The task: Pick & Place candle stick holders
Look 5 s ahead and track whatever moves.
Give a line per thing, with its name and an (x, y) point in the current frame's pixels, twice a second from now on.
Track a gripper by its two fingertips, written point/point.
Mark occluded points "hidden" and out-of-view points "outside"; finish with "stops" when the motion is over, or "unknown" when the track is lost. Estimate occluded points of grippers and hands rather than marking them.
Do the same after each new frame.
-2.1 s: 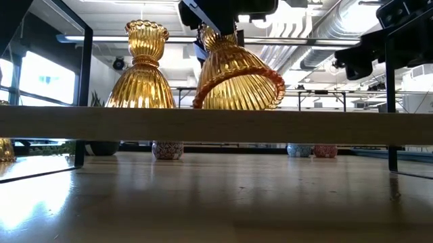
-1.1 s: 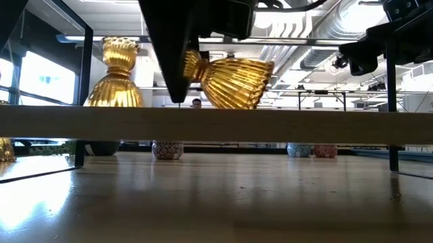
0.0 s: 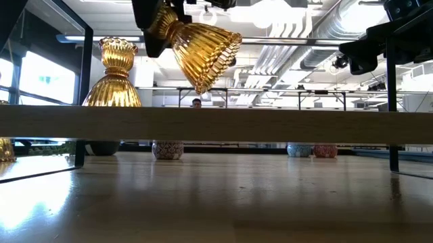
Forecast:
amber ribbed glass candlestick holder: (197, 49) (176, 54) (154, 59) (159, 60) (152, 63) (160, 69) (140, 72) (134, 70) (143, 70) (149, 70) (149, 70)
robot's left gripper: (158, 30)/(150, 1) (145, 29)/(133, 0) (148, 31)/(135, 0) (167, 30)/outside (169, 30)/outside (169, 43)/(159, 13) (177, 54)/(164, 24) (179, 54)/(165, 24) (203, 42)/(192, 6) outside outside
robot's right gripper: (367, 33)/(340, 47) (365, 34)/(340, 47) (364, 34)/(343, 45) (365, 34)/(343, 45) (367, 33)/(344, 45) (367, 34)/(345, 46) (367, 34)/(344, 46) (367, 34)/(344, 46) (367, 34)/(344, 46) (366, 28)/(344, 40) outside

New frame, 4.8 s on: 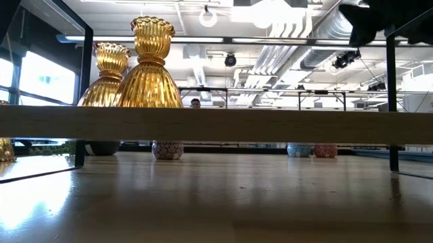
robot's left gripper: outside outside (212, 3)/outside (215, 22)/(209, 9) (210, 19)/(203, 6) (199, 11)/outside (196, 24)/(188, 10) (197, 23)/(187, 9) (193, 19)/(183, 5) stops
robot's right gripper: outside/(340, 5) outside outside outside outside/(301, 6) (319, 65)/(317, 69) (329, 106)/(321, 106) (328, 131)/(320, 130) (330, 144)/(323, 143) (332, 156)/(326, 156) (336, 153)/(331, 155)

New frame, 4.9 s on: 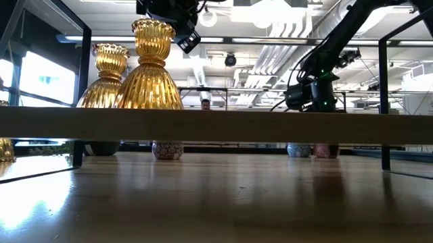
pink patterned pot: (327, 148) (329, 146) (324, 122) (318, 98) (328, 87) (341, 88) (348, 103) (346, 107) (338, 109) (332, 110) (330, 111)
robot's left gripper: (193, 20)/(183, 6) (193, 18)/(183, 4) (193, 18)/(183, 4) (194, 16)/(183, 2) (192, 4)/outside outside outside outside outside stops
robot's right gripper: (334, 154)/(330, 155) (340, 151)/(335, 155) (330, 132)/(324, 143) (332, 98)/(312, 112) (351, 79)/(317, 92) (384, 99)/(339, 115) (385, 109)/(333, 123) (379, 109)/(330, 123) (360, 113)/(316, 120) (359, 113)/(317, 119) (336, 29)/(293, 49)

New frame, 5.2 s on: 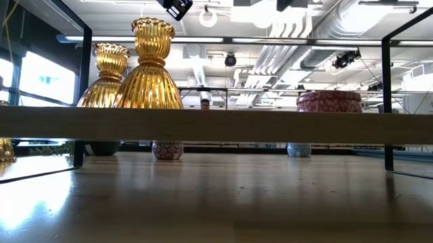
robot's left gripper: outside outside (167, 2)/outside outside outside outside (169, 4)/outside (169, 3)/outside (165, 2)/outside (152, 17)/outside (152, 9)/outside
robot's right gripper: (308, 3)/(283, 15) outside/(274, 12) (254, 4)/(256, 17) outside/(239, 1) outside/(246, 5) outside (272, 34)/(286, 43) (273, 82)/(289, 81) (267, 98)/(282, 96) (270, 92)/(285, 92) (292, 110)/(310, 111)

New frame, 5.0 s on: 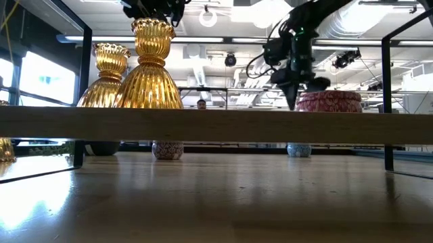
light blue patterned pot: (299, 148) (299, 148) (299, 148) (299, 148) (299, 148) (298, 148) (298, 148) (296, 147) (255, 144) (203, 146) (171, 149)
dark purple and white patterned pot: (168, 147) (168, 147) (168, 147) (168, 147) (168, 147) (168, 147) (168, 147) (168, 147) (168, 147) (165, 147) (158, 147)
robot's right gripper: (292, 110)/(310, 111) (300, 127)/(320, 124) (286, 134)/(308, 135) (281, 133)/(302, 135) (283, 134)/(306, 135) (284, 142)/(306, 144) (289, 151)/(312, 151) (288, 151)/(305, 152) (254, 125)/(265, 134) (254, 21)/(256, 34) (269, 19)/(270, 29)

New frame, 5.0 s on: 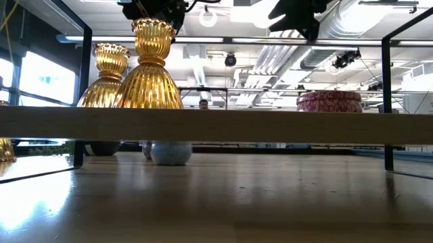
robot's left gripper: (152, 5)/outside (159, 15)/outside (175, 23)/(165, 6) (190, 57)/(188, 52) (192, 46)/(191, 45) (183, 47)/(180, 45) (179, 49)/(174, 46) (174, 52)/(165, 49) (179, 62)/(166, 53) (176, 103)/(163, 96) (173, 123)/(155, 120)
robot's right gripper: (269, 19)/(270, 29) (279, 30)/(280, 36) (282, 33)/(282, 38) (285, 38)/(285, 43) (287, 50)/(287, 54) (281, 45)/(281, 50) (281, 45)/(281, 50) (282, 45)/(282, 50) (282, 45)/(282, 50) (283, 46)/(282, 50) (285, 48)/(284, 52)

